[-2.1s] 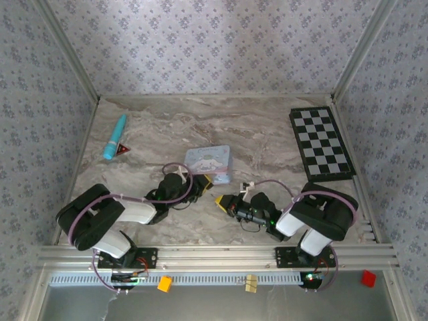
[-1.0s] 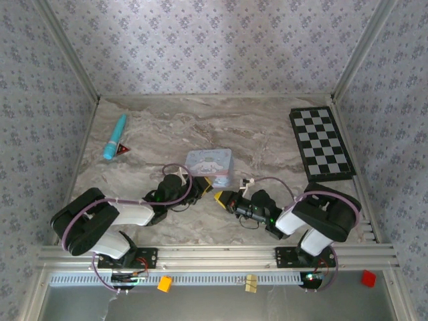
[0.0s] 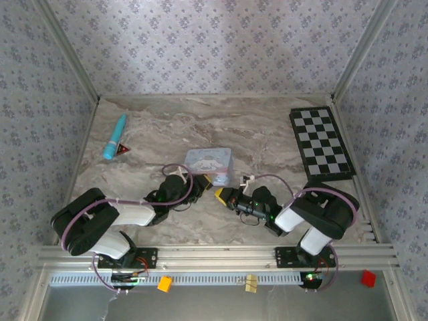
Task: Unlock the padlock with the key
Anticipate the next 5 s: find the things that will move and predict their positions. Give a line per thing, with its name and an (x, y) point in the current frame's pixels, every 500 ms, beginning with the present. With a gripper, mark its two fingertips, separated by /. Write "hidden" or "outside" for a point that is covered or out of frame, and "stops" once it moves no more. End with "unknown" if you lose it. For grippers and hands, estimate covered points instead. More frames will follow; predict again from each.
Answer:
small brass padlock: (207, 177) (208, 175) (208, 175) (208, 174) (207, 173) (207, 173) (206, 172) (205, 169) (205, 167) stops
robot's right gripper: (216, 192)/(216, 192) (216, 191)/(216, 191) (217, 190)/(217, 190) (217, 190)/(217, 190) (217, 189)/(217, 190) (216, 191)/(216, 191) (218, 187)/(218, 187) (215, 188)/(215, 188) (215, 185)/(215, 186) (220, 183)/(220, 183) (220, 183)/(220, 183)

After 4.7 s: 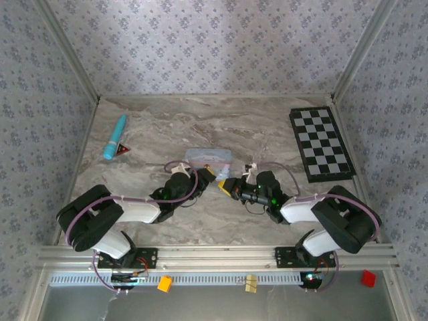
robot's right gripper: (220, 184)/(220, 184) (223, 179)/(223, 180) (221, 179)/(221, 180) (219, 185)/(219, 185) (211, 190)/(211, 190) (215, 188)/(215, 188) (218, 189)/(218, 189) (219, 191)/(219, 191) (219, 192)/(219, 192) (218, 191)/(218, 191) (216, 191)/(216, 191)

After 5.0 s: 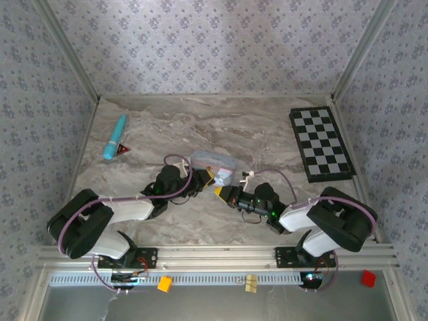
light blue cartoon tin box: (213, 169) (212, 168) (212, 167) (213, 166) (215, 163) (218, 160) (219, 160) (220, 160) (220, 160) stops
small brass padlock: (209, 169) (209, 168) (208, 167) (210, 166) (212, 163) (214, 160) stops
robot's left gripper: (213, 177)/(213, 175) (213, 177)/(214, 175) (212, 176)/(213, 175) (213, 174)/(214, 172) (217, 172)/(218, 170) (220, 169)/(221, 168) stops
robot's right gripper: (216, 191)/(216, 191) (216, 189)/(216, 190) (215, 189)/(215, 189) (216, 185)/(216, 185) (219, 184)/(219, 184) (224, 180)/(224, 180) (226, 179)/(227, 179) (227, 180)/(227, 180) (231, 177)/(231, 177) (228, 178)/(228, 178) (227, 177)/(227, 177)

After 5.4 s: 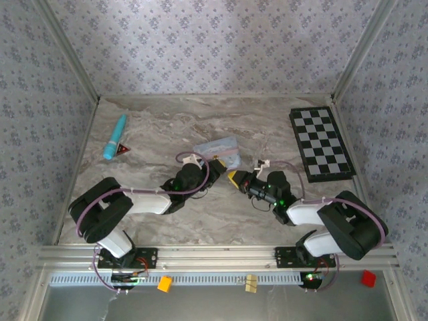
light blue cartoon tin box: (217, 156) (218, 159) (219, 161) (220, 161) (221, 161) (221, 163) (221, 165) (223, 167) (223, 171) (224, 173) (224, 174)
small brass padlock: (216, 158) (218, 162) (219, 164) (219, 163) (220, 163) (220, 165) (219, 168) (220, 173) (222, 179) (223, 185) (223, 187)
robot's left gripper: (224, 167)/(225, 165) (223, 169)/(224, 167) (225, 173)/(226, 172) (226, 173)/(227, 171) (228, 170)/(229, 168) (226, 172)/(227, 170) (225, 176)/(226, 175) (225, 180)/(226, 178) (225, 186)/(226, 184) (224, 192)/(226, 190) (224, 192)/(225, 191)
robot's right gripper: (229, 174)/(229, 174) (229, 175)/(229, 175) (230, 182)/(230, 182) (232, 179)/(233, 180) (231, 179)/(231, 179) (230, 181)/(230, 181) (228, 186)/(228, 187) (229, 190)/(229, 190) (228, 195)/(228, 195) (228, 201)/(228, 201) (226, 202)/(226, 202)

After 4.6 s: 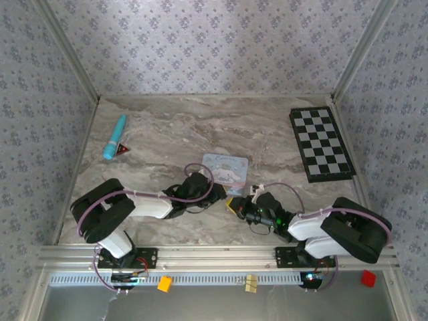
light blue cartoon tin box: (224, 174) (224, 174) (225, 174) (225, 174) (227, 173) (230, 173) (233, 169) stops
small brass padlock: (223, 187) (223, 187) (224, 187) (225, 187) (226, 187) (231, 185) (234, 177) (234, 174) (234, 169) stops
robot's left gripper: (224, 193)/(226, 192) (223, 192)/(226, 190) (223, 193)/(227, 189) (225, 194)/(229, 191) (228, 194)/(230, 193) (233, 193)/(234, 191) (238, 186)/(239, 184) (237, 184)/(238, 182) (238, 179)/(239, 177) stops
robot's right gripper: (228, 202)/(228, 202) (225, 201)/(225, 201) (225, 202)/(225, 202) (226, 203)/(226, 203) (228, 204)/(228, 204) (234, 201)/(234, 201) (241, 194)/(241, 194) (239, 192)/(239, 192) (239, 187)/(239, 187) (237, 184)/(237, 184) (239, 183)/(239, 183)

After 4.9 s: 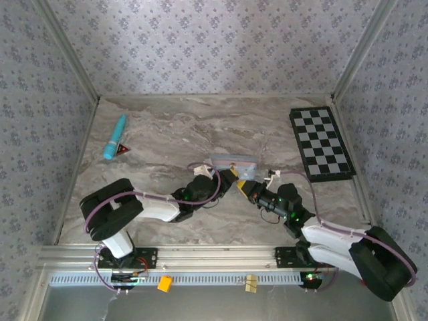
small brass padlock: (232, 167) (231, 167) (230, 168) (230, 170) (231, 173) (232, 176) (234, 179) (234, 180) stops
robot's left gripper: (236, 176)/(237, 175) (236, 177)/(237, 175) (235, 179)/(236, 177) (232, 177)/(233, 175) (234, 181)/(235, 179) (235, 185)/(236, 183) (237, 188)/(238, 186) (237, 192)/(238, 190) (234, 189)/(235, 188) stops
robot's right gripper: (239, 183)/(239, 183) (239, 184)/(239, 184) (238, 185)/(238, 185) (234, 183)/(234, 183) (234, 188)/(234, 188) (234, 189)/(235, 190) (238, 188)/(240, 192) (242, 184)/(245, 188) (241, 192)/(244, 197) (235, 196)/(239, 201) (234, 197)/(236, 201)

